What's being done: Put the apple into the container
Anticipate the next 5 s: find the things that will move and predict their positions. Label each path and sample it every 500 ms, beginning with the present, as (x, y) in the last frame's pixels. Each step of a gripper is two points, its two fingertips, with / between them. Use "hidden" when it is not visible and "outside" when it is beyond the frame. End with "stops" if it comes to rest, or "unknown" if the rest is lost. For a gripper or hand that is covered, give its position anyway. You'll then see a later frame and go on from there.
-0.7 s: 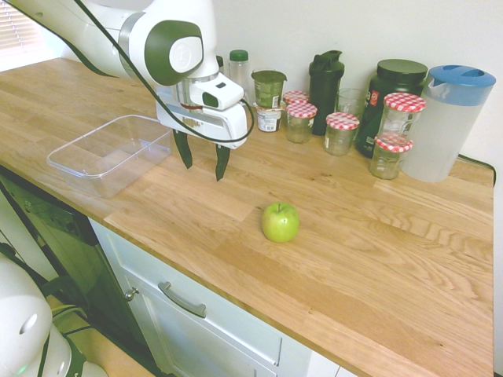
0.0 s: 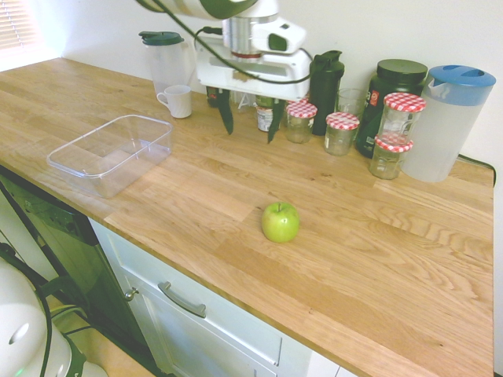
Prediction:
green apple: (281, 222) (281, 222) (281, 222) (280, 222) (279, 222) (232, 175) (168, 112) (147, 120) (132, 138) (127, 146) (125, 152)
gripper: (280, 139)/(242, 132) (314, 190)/(269, 181) (305, 218)/(263, 210) (303, 228)/(262, 221) (298, 228)/(265, 222) (293, 168)/(261, 164) (184, 106)/(156, 107) (147, 116)/(122, 115) (148, 141)/(124, 140) (143, 149)/(119, 148) (140, 148)/(111, 147)

